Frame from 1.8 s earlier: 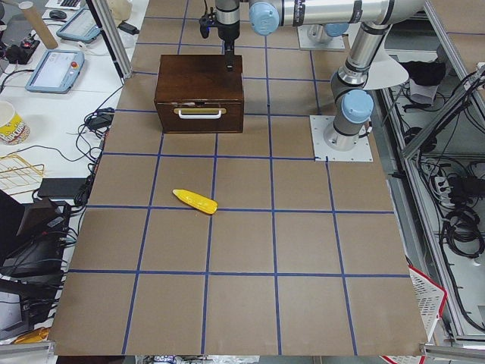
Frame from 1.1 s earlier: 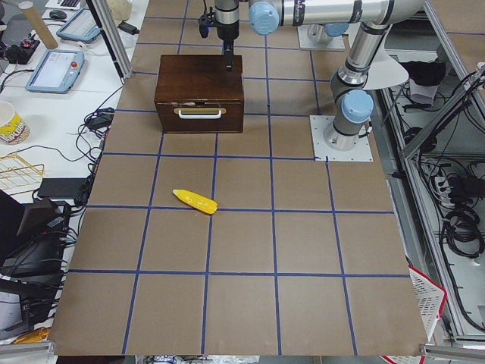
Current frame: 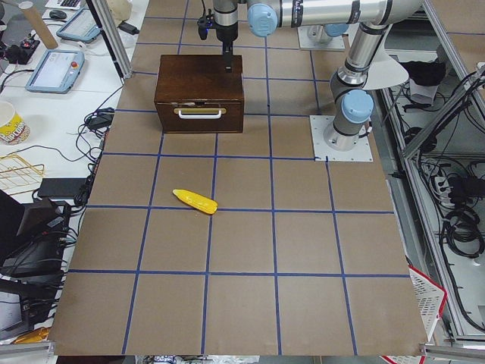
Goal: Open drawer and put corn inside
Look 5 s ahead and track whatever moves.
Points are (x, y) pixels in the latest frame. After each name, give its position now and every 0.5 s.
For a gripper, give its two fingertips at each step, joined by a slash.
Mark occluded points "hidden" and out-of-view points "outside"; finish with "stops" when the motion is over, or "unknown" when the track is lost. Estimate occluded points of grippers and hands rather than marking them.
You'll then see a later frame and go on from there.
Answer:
robot's left gripper: (229, 73)/(230, 57) (229, 74)/(230, 58) (230, 74)/(230, 58) (227, 74)/(228, 59) (218, 87)/(216, 70) (209, 103)/(209, 85) (205, 126)/(208, 107) (201, 136)/(205, 115) (199, 135)/(202, 114) (198, 134)/(200, 113) (198, 133)/(199, 112)

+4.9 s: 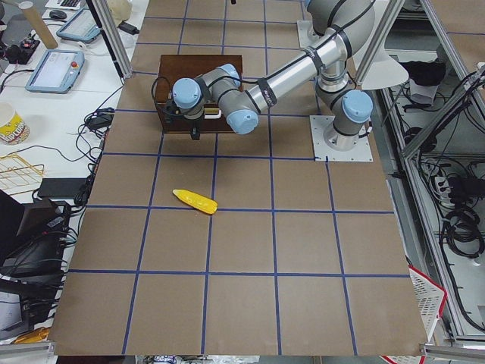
wooden drawer with white handle: (200, 113) (200, 113) (200, 113) (200, 113) (200, 113) (200, 115) (200, 116) (200, 118) (199, 120) stops
robot's left gripper: (198, 135)/(199, 113) (197, 132)/(199, 111) (196, 133)/(198, 113) (198, 135)/(199, 115) (198, 137)/(200, 117) (198, 139)/(199, 118) (197, 143)/(199, 123) (197, 147)/(199, 127) (196, 154)/(198, 134) (194, 157)/(197, 136) (195, 162)/(198, 141)

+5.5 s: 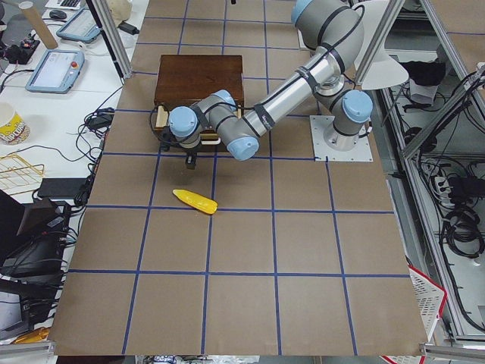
yellow corn cob: (196, 201) (196, 201) (196, 201) (196, 201) (196, 201) (196, 201) (196, 201) (195, 201) (193, 200) (190, 196) (186, 175)
robot's left gripper: (194, 164)/(197, 143) (195, 165)/(197, 144) (194, 163)/(197, 142) (194, 174)/(200, 153) (193, 189)/(204, 169) (193, 204)/(207, 186) (197, 208)/(211, 192) (197, 211)/(212, 194) (202, 209)/(209, 201) (198, 204)/(202, 199) (194, 186)/(198, 181)

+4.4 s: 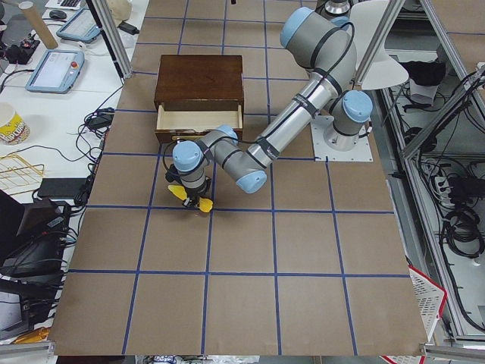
yellow corn cob: (191, 199) (186, 178) (183, 154) (185, 132) (188, 112) (191, 116) (194, 120) stops
robot's left gripper: (199, 205)/(203, 200) (195, 190)/(198, 184) (194, 158)/(196, 153) (194, 126)/(195, 121) (200, 115)/(200, 110) (205, 120)/(206, 115) (206, 123)/(207, 118) (205, 126)/(207, 115) (204, 127)/(206, 108) (202, 120)/(204, 101) (203, 105)/(205, 86)

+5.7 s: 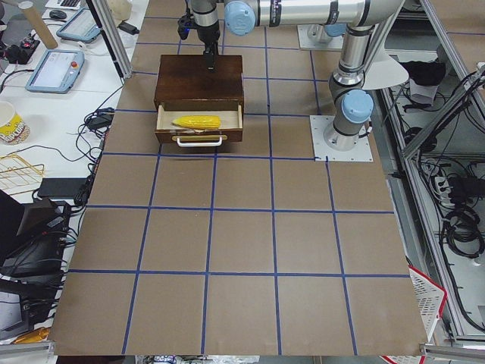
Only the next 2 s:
robot's left gripper: (213, 73)/(216, 57) (225, 70)/(229, 54) (230, 70)/(232, 55) stops

